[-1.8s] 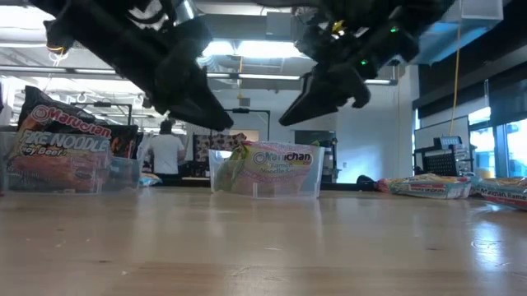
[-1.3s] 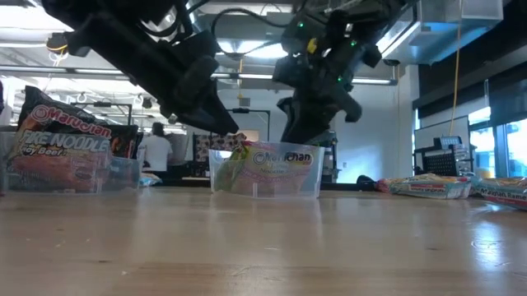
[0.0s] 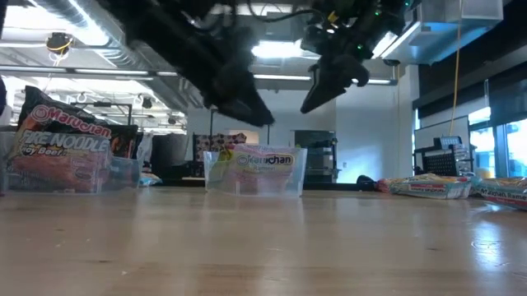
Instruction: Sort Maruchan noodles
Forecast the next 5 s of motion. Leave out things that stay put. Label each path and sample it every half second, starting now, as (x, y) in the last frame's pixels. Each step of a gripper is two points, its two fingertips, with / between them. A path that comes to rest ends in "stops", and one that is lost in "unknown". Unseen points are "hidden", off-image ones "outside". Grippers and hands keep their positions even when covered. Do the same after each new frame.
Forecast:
clear plastic bin: (255, 171) (255, 171) (260, 169) (266, 167) (269, 167) (272, 166) (275, 165) (277, 165) stops
pink lime chili shrimp ramen packet: (260, 169) (260, 169) (263, 169) (266, 168) (267, 168) (269, 168) (270, 163) (271, 158) (273, 161) stops
robot's left gripper: (264, 125)/(273, 123) (262, 153)/(270, 155) (259, 159)/(261, 160) (256, 162)/(256, 162) (254, 160)/(254, 160) (256, 159)/(256, 159) stops
robot's right gripper: (302, 112)/(302, 112) (312, 129)/(312, 129) (310, 119)/(310, 119) (299, 100)/(298, 101) (287, 120)/(283, 121) (282, 149)/(278, 149) (281, 150)/(281, 150) (277, 127)/(277, 127) (280, 131)/(280, 131) (285, 137)/(286, 137) (295, 102)/(288, 109)

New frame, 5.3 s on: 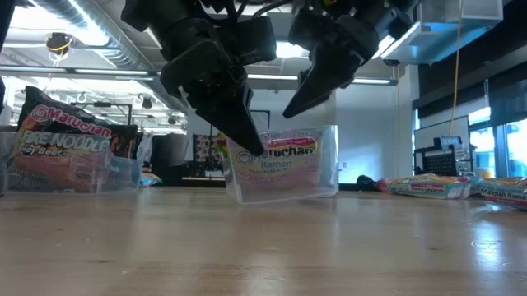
pink lime chili shrimp ramen packet: (275, 164) (276, 164) (278, 165) (279, 163) (278, 151) (282, 158) (278, 161) (273, 163) stops
robot's left gripper: (259, 157)/(259, 157) (261, 156)/(261, 156) (262, 156)/(261, 156) (262, 156)/(261, 156) (259, 156)/(259, 156) (259, 156)/(259, 156) (263, 154)/(262, 155) (263, 142)/(262, 142) (263, 104)/(262, 101) (241, 111)/(239, 111) (226, 96)/(223, 94)
robot's right gripper: (291, 107)/(286, 116) (282, 127)/(278, 134) (289, 149)/(285, 151) (290, 150)/(289, 150) (278, 118)/(278, 118) (289, 140)/(289, 140) (287, 143)/(286, 145) (294, 130)/(293, 133) (350, 91)/(343, 102) (436, 80)/(429, 95) (465, 62)/(470, 102)

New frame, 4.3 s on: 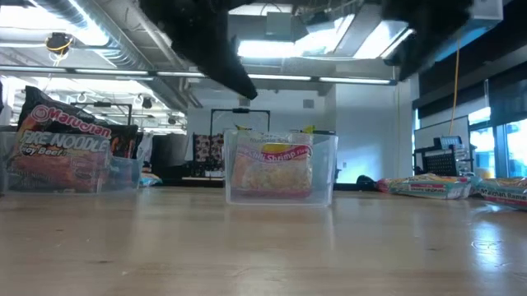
pink lime chili shrimp ramen packet: hidden hidden hidden hidden hidden hidden hidden hidden hidden (525, 70) (487, 55)
robot's left gripper: (255, 97)/(254, 94) (227, 110)/(223, 110) (228, 81)/(224, 76) (222, 56)/(216, 48) (228, 55)/(223, 48) (228, 55)/(223, 48) (230, 57)/(226, 50) (231, 58)/(226, 51) (231, 58)/(226, 51) (232, 56)/(228, 48) (238, 53)/(233, 40)
robot's right gripper: (411, 63)/(399, 79) (460, 86)/(462, 109) outside/(473, 58) outside outside outside outside outside outside outside (414, 43)/(412, 44)

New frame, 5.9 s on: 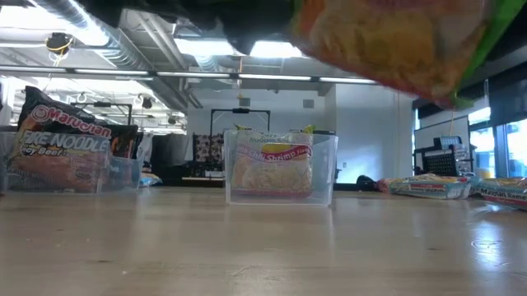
pink lime chili shrimp ramen packet: (399, 21) (380, 17) (356, 32) (305, 82) (302, 86) (305, 79) (310, 70) (302, 41) (289, 86) (282, 136) (282, 157)
robot's left gripper: (312, 12)/outside (347, 22)/outside (334, 29)/(333, 10) (289, 95)/(294, 89) (292, 91)/(298, 85) (295, 82)/(299, 75) (297, 79)/(302, 72) (244, 74)/(245, 64) (195, 112)/(187, 110) (203, 116)/(196, 111) (203, 115)/(195, 110)
robot's right gripper: outside outside outside (342, 17)/(326, 54) (305, 54)/(299, 81) (296, 29)/(292, 61) (299, 63)/(294, 80) (296, 43)/(292, 52) (260, 71)/(260, 77) (272, 136)/(271, 139) (265, 156)/(265, 159)

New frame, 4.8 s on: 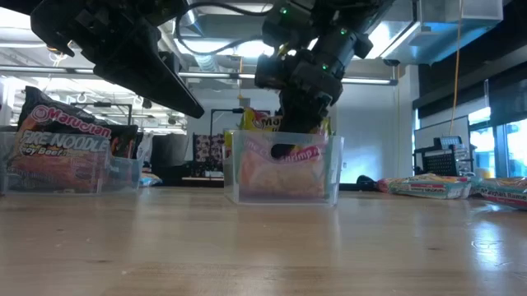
pink lime chili shrimp ramen packet: (402, 185) (402, 185) (402, 185) (402, 185) (402, 185) (402, 185) (402, 185) (402, 185) (392, 186) (372, 187) (380, 189)
light blue ramen packet: (429, 187) (429, 187) (429, 187) (429, 187) (429, 187) (429, 187) (429, 187) (429, 187) (430, 187) (441, 187) (454, 188)
robot's left gripper: (204, 115)/(196, 110) (202, 115)/(194, 110) (202, 115)/(194, 110) (202, 115)/(194, 110) (202, 115)/(194, 110) (205, 112)/(197, 106) (208, 110)/(201, 105) (219, 110)/(216, 105) (222, 112)/(221, 107) stops
robot's right gripper: (272, 157)/(271, 159) (265, 158)/(266, 160) (270, 139)/(273, 139) (271, 134)/(275, 134) (320, 85)/(320, 93) (381, 99)/(387, 100) (377, 154)/(393, 153) (383, 174)/(400, 172) (382, 183)/(393, 182) (362, 183)/(368, 183) (377, 191)/(377, 188)

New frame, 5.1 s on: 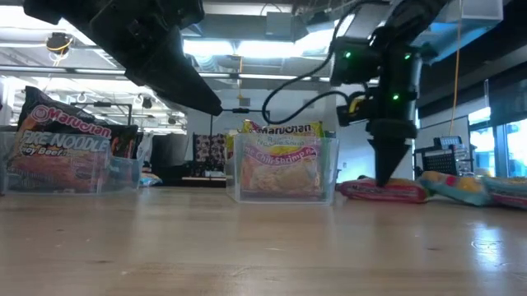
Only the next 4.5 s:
pink lime chili shrimp ramen packet: (384, 190) (417, 198) (431, 203) (419, 203) (406, 204) (400, 205) (404, 207) (408, 208) (397, 193) (391, 202)
light blue ramen packet: (456, 188) (466, 189) (473, 190) (473, 190) (473, 190) (473, 190) (473, 190) (473, 190) hidden (473, 190)
robot's left gripper: (222, 112)/(221, 107) (223, 111)/(221, 106) (220, 110)/(217, 103) (223, 85)/(212, 68) (305, 155)/(306, 148) (314, 172)/(316, 165) (315, 173)/(315, 165) (319, 167)/(317, 153) (309, 189)/(311, 182) (299, 167)/(302, 163)
robot's right gripper: (385, 192)/(385, 189) (415, 195)/(407, 193) (383, 178)/(367, 189) (373, 110)/(360, 127) (350, 165)/(351, 176) (339, 177)/(343, 191) (346, 162)/(343, 198) (361, 182)/(355, 217) (356, 174)/(350, 214) (384, 173)/(375, 221)

